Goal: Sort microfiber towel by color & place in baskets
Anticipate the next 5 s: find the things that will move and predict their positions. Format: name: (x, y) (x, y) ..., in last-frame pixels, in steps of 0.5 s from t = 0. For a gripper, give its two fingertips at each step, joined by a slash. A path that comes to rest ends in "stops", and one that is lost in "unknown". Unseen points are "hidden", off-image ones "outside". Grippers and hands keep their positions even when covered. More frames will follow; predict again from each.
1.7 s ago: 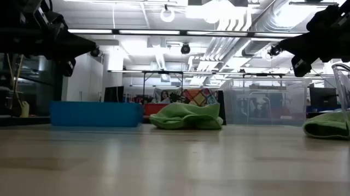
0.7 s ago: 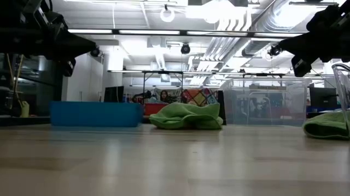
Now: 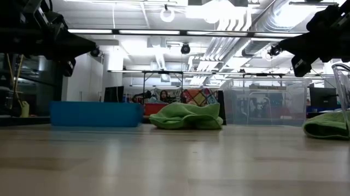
green microfiber towel: (330, 126) (330, 126) (330, 126) (330, 126) (330, 126) (330, 126) (330, 126) (328, 127) (298, 105) (226, 48) (255, 79)
robot's right gripper: (279, 45)/(279, 46) (279, 45)/(279, 46) (279, 45)/(279, 46) (279, 45)/(279, 46) (279, 17)/(279, 17) outside (320, 73)/(336, 75) (315, 122)/(341, 117) (310, 131)/(313, 131) (230, 38)/(230, 38) (257, 71)/(259, 72)

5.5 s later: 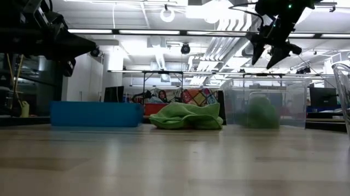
green microfiber towel: (187, 117) (187, 117) (187, 117) (187, 117) (195, 59) (237, 49) (234, 38) (218, 24) (202, 10) (228, 41) (258, 75)
orange microfiber towel: hidden hidden hidden hidden (189, 109) (198, 105) (204, 108) (207, 112) (211, 117) stops
robot's right gripper: (253, 64)/(268, 67) (196, 28)/(206, 47) (184, 91)/(197, 92) (190, 119)/(196, 115) (194, 30)/(194, 30) (254, 11)/(254, 11) outside outside outside (237, 14)/(237, 14) (259, 49)/(259, 49)

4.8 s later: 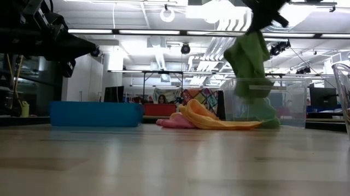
green microfiber towel: (249, 66) (271, 87) (270, 95) (266, 97) (263, 99) stops
robot's left gripper: (95, 48)/(95, 47) (95, 48)/(95, 47) (95, 48)/(95, 47) (95, 48)/(95, 47) (96, 33)/(96, 32) outside outside outside outside outside outside
robot's right gripper: (249, 36)/(249, 36) (263, 58)/(263, 58) (256, 75)/(260, 76) (240, 47)/(253, 53) outside/(222, 15) outside/(215, 6) outside/(219, 14) (230, 5)/(233, 24) (230, 1)/(232, 21) (229, 1)/(232, 21) outside/(231, 15)

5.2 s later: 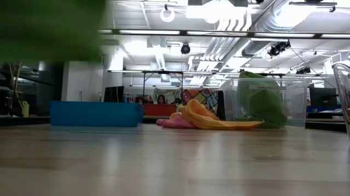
green microfiber towel: (261, 100) (261, 100) (261, 101) (261, 103) (262, 105) (262, 107) stops
green microfiber towel: (50, 28) (206, 28) (234, 35) (244, 54) (248, 72) (251, 79) (252, 78) (252, 82) (252, 83) (252, 84) (254, 86)
robot's left gripper: outside outside outside (234, 25)/(234, 24) (255, 38)/(255, 38) (248, 65)/(252, 62) (239, 56)/(245, 47) (235, 65)/(242, 58) (235, 61)/(241, 56) (234, 60)/(241, 54) (212, 52)/(215, 43)
robot's right gripper: outside outside outside outside outside (243, 13)/(257, 22) (250, 31)/(265, 38) (237, 46)/(250, 55) (244, 54)/(258, 60) (242, 64)/(257, 67) (249, 67)/(264, 69)

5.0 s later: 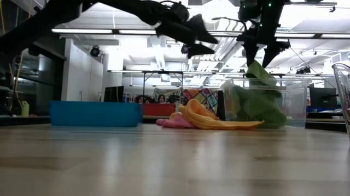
green microfiber towel: (254, 86) (254, 96) (253, 101) stops
orange microfiber towel: (212, 118) (212, 118) (212, 118) (212, 118) (212, 118) (212, 118) (212, 118) (212, 118) (212, 118) (212, 118) (207, 98)
robot's left gripper: (212, 52)/(215, 43) (200, 31)/(199, 18) outside outside outside outside outside outside outside outside outside
robot's right gripper: (249, 67)/(264, 69) (246, 89)/(262, 93) (245, 108)/(262, 111) (245, 99)/(262, 102) (241, 54)/(255, 62) (246, 22)/(256, 35) (232, 7)/(239, 25) (210, 28)/(215, 47) (186, 55)/(200, 63) (177, 100)/(196, 100) (179, 108)/(197, 109)

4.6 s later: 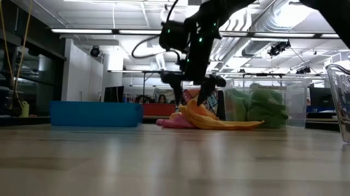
orange microfiber towel: (212, 118) (206, 93) (200, 68) (229, 50) (310, 42) hidden hidden hidden hidden hidden hidden
robot's right gripper: (178, 104)/(197, 105) (180, 108)/(196, 110) (193, 63)/(193, 63) outside outside outside outside outside outside outside outside

